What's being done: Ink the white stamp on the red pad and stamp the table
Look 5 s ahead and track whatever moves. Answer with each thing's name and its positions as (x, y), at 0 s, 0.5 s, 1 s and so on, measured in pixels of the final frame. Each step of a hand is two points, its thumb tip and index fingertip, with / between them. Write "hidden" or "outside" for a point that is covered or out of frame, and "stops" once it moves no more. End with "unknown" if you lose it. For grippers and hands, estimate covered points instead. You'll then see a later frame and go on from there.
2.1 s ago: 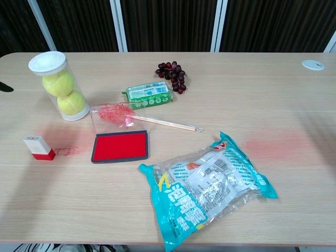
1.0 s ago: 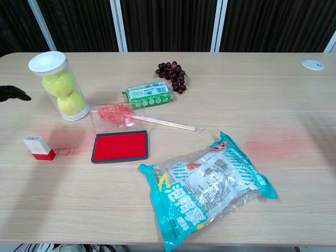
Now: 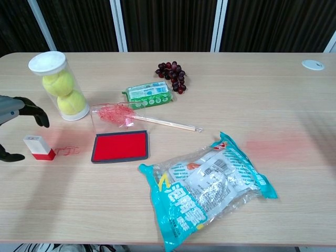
white stamp with red base: (39, 148) (39, 148) (39, 148) (39, 148) (39, 148) (46, 142) (69, 133) (96, 129) (108, 135) (110, 137) (108, 133)
five-fingered robot hand: (24, 157)/(47, 126) (30, 155)/(46, 134) (34, 152)/(44, 139) (36, 150)/(43, 141) (37, 149)/(42, 140) (45, 144)/(48, 133) (68, 134)/(71, 123) (96, 130)/(99, 119) (109, 136)/(112, 125) (110, 139)/(113, 128) (109, 134)/(112, 123)

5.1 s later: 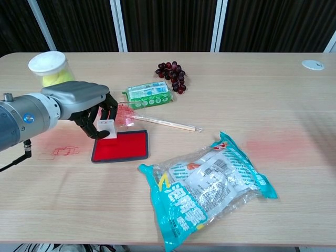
white stamp with red base: (108, 132) (106, 138) (103, 120) (72, 133) (56, 139) (54, 143) stops
five-fingered robot hand: (109, 133)/(111, 122) (107, 140)/(109, 130) (104, 120)/(107, 109) (72, 133)/(75, 122) (56, 139)/(60, 129) (54, 143)/(59, 133) (52, 142)/(59, 134) (51, 141)/(60, 134) (50, 145)/(60, 134) (33, 146)/(52, 116) (5, 143)/(39, 84)

